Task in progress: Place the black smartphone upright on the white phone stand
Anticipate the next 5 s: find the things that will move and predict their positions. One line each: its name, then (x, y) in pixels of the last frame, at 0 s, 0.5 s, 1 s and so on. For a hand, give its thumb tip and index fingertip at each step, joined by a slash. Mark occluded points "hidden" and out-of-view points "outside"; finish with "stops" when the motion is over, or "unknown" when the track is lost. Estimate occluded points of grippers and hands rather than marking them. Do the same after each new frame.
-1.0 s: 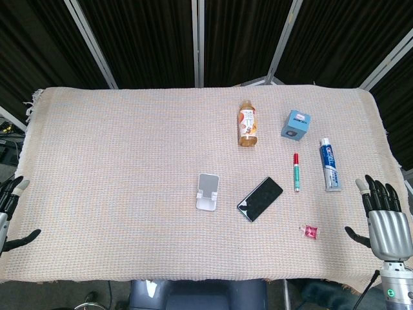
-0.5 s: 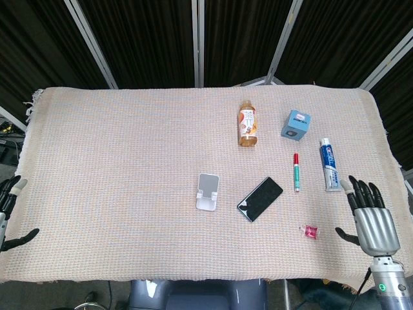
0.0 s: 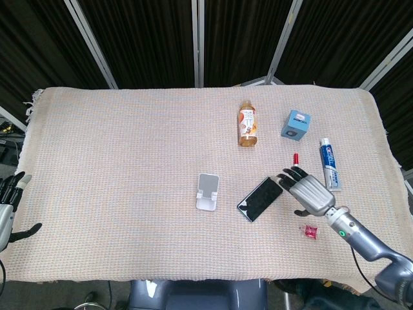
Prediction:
black smartphone: (260, 199) (260, 199) (261, 199) (259, 190) (250, 170) (228, 167) (211, 173) (211, 176) stops
right robot hand: (295, 212)/(272, 177) (276, 213)/(251, 190) (271, 213)/(245, 195) (268, 203)/(242, 191) (261, 184)/(229, 181) (240, 177)/(207, 180) (223, 179)/(192, 183) (224, 180)/(193, 184) (224, 181)/(193, 185) (222, 181)/(191, 188) (223, 180)/(189, 187)

